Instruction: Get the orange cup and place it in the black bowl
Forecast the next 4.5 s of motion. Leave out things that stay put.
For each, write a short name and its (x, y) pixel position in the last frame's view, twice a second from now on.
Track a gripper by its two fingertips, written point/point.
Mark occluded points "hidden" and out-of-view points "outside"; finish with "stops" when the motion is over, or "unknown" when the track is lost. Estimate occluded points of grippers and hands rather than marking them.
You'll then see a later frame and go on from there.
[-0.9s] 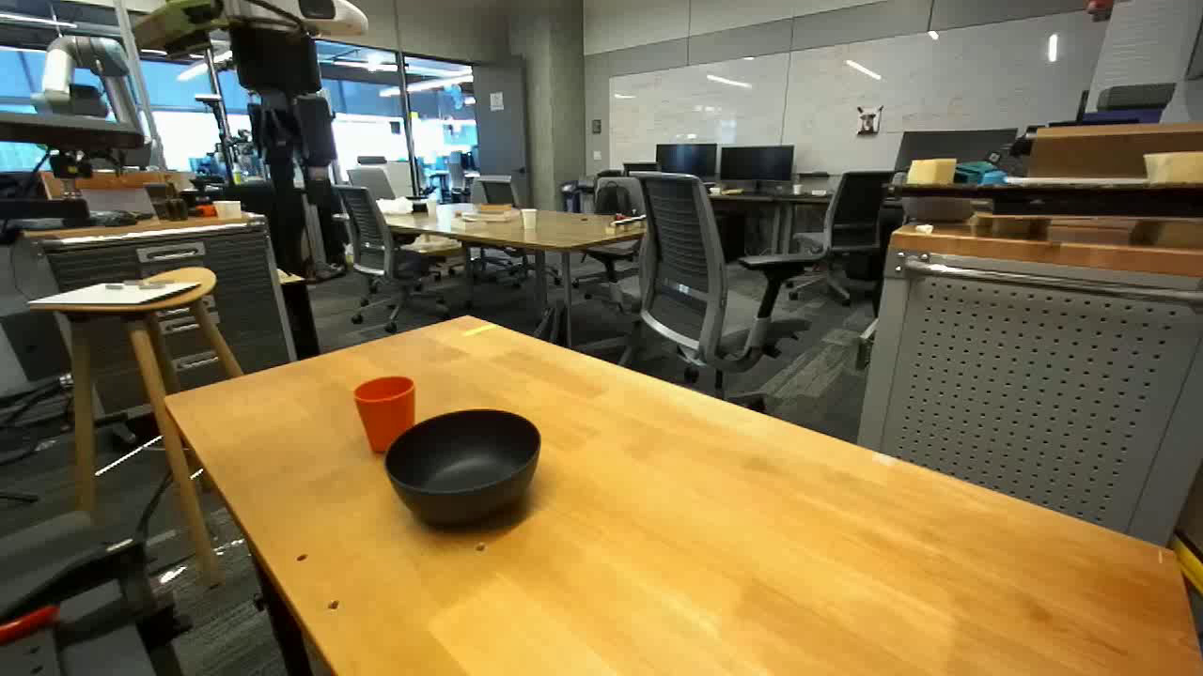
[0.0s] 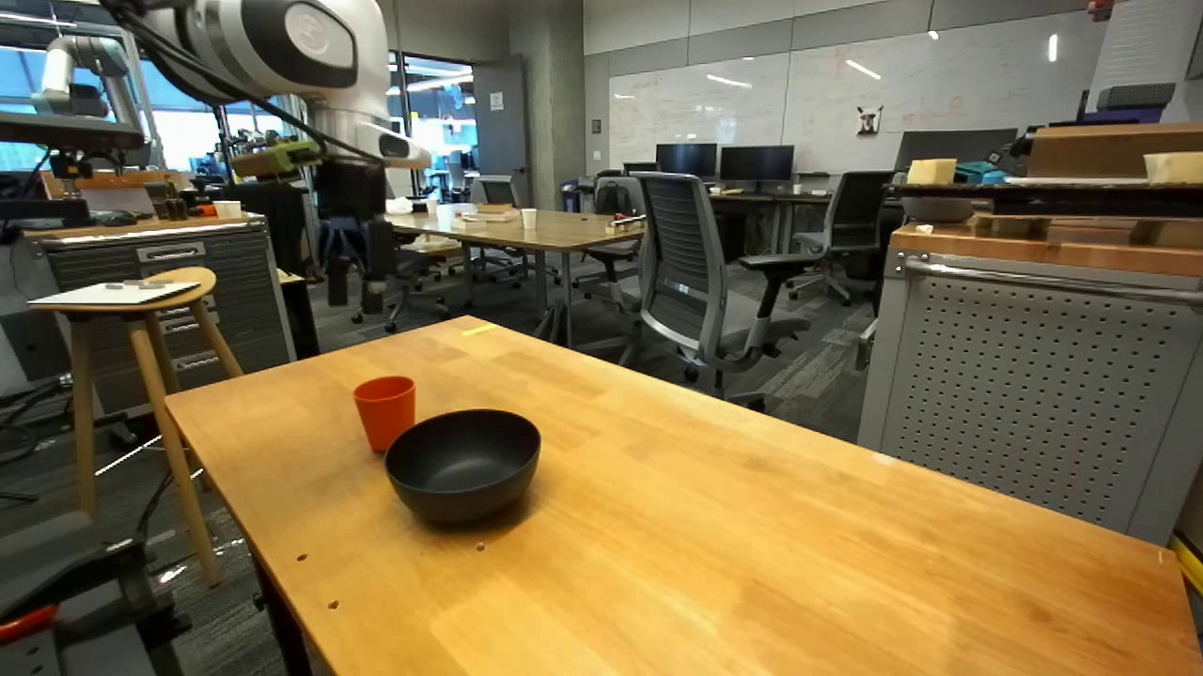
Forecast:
orange cup: (385, 413) (385, 413) (385, 413) (385, 412) (388, 409) (411, 420) (435, 431) (453, 441) (450, 449) (448, 457)
robot gripper: (338, 304)/(372, 312) (357, 339)/(383, 355) (375, 375)/(393, 398) (388, 402)/(398, 425) (394, 414)/(395, 422) (413, 425)/(413, 432) (432, 435)/(431, 442) (444, 433)/(442, 441) (426, 380)/(423, 392) (408, 328)/(404, 344)

